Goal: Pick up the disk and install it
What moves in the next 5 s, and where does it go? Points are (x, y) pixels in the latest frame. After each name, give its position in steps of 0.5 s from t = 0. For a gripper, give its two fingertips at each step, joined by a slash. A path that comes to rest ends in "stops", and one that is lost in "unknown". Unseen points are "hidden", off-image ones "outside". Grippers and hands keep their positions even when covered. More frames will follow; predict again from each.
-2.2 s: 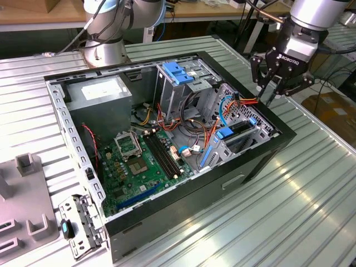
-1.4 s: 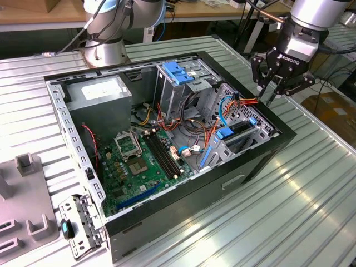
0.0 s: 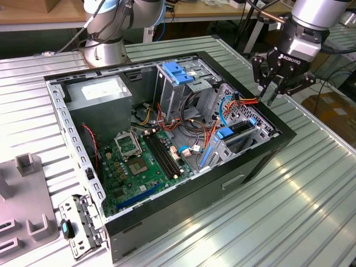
gripper: (262, 98)/(271, 101) (261, 98)/(270, 101) (259, 98)/(268, 101) (258, 98)/(267, 100) (258, 98)/(267, 100) (258, 97)/(266, 98) (257, 98)/(266, 99) stops

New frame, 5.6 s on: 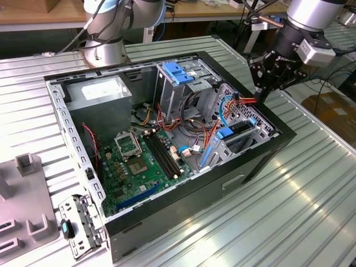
black SATA power cable connector: (259, 102) (258, 102) (256, 103) (254, 103) (253, 104) (252, 104) stops
gripper: (259, 97)/(261, 98) (258, 98)/(260, 98) (257, 99)/(259, 99) (256, 99)/(258, 100) (254, 100)/(257, 100) (253, 101)/(256, 101) stops

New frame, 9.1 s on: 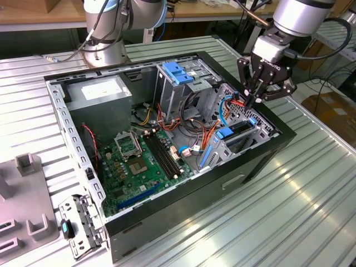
black SATA power cable connector: (247, 107) (246, 108) (245, 109) (245, 110) (244, 111) (244, 112) (242, 115) (242, 117) (243, 118) stops
gripper: (249, 104)/(252, 106) (249, 105)/(251, 106) (248, 105)/(250, 107) (248, 106)/(250, 108) (248, 108)/(250, 109) (247, 109)/(249, 110) (246, 110)/(248, 112) (246, 114)/(249, 116) stops

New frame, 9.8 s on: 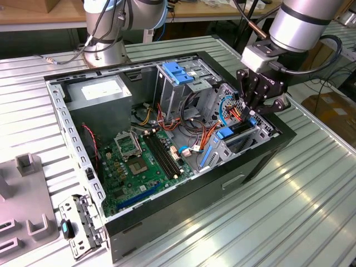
gripper: (246, 117)/(247, 118) (244, 118)/(244, 119) (244, 118)/(244, 119) (244, 118)/(244, 119) (245, 118)/(245, 118) (246, 115)/(246, 115) (249, 111)/(249, 111) (249, 110)/(249, 110) (252, 104)/(252, 104) (251, 102)/(251, 102) (247, 98)/(247, 98)

